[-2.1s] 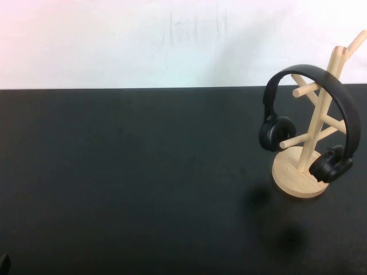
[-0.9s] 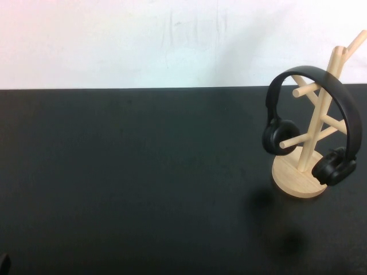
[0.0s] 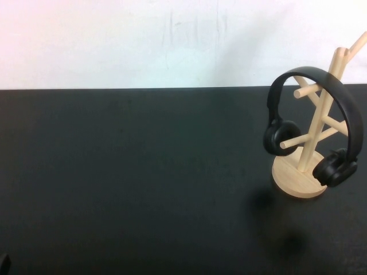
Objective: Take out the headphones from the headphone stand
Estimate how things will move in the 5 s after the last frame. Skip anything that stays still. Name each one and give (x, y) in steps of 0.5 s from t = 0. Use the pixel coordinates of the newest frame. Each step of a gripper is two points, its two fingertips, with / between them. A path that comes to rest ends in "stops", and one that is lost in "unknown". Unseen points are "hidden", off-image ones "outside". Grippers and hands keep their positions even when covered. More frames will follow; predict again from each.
black headphones: (314, 126) (312, 124) (312, 124) (312, 125) (313, 125) (313, 125) (311, 126) (309, 127) (307, 128) (303, 125) (298, 122)
robot's right gripper: outside outside outside (345, 135)/(350, 133) (330, 102)/(366, 84) (324, 107)/(357, 88) (325, 105)/(352, 88) (336, 104)/(350, 95) (340, 103)/(350, 97) (353, 95)/(364, 90) (360, 97)/outside

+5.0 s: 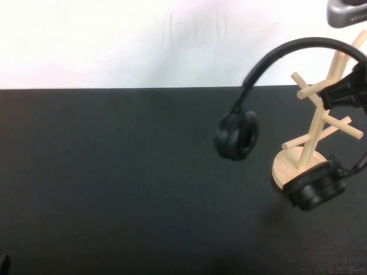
black headphones: (298, 122) (206, 159) (170, 174) (179, 175) (181, 180) (183, 187) (184, 187) stops
robot's right gripper: (357, 98)/outside (251, 132)/(259, 129) (208, 149)/(215, 145) (208, 152)/(214, 148) (210, 155)/(218, 151) (209, 157)/(225, 147) (210, 144)/(214, 140) (267, 128)/(267, 128) (293, 125)/(293, 125) (345, 116)/(345, 116) outside

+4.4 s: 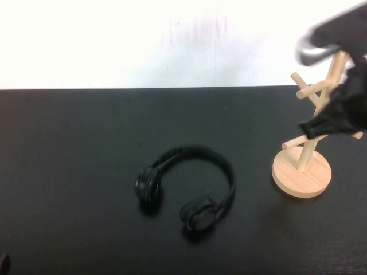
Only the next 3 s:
robot's right gripper: (331, 111)/(331, 111) outside outside outside outside stops

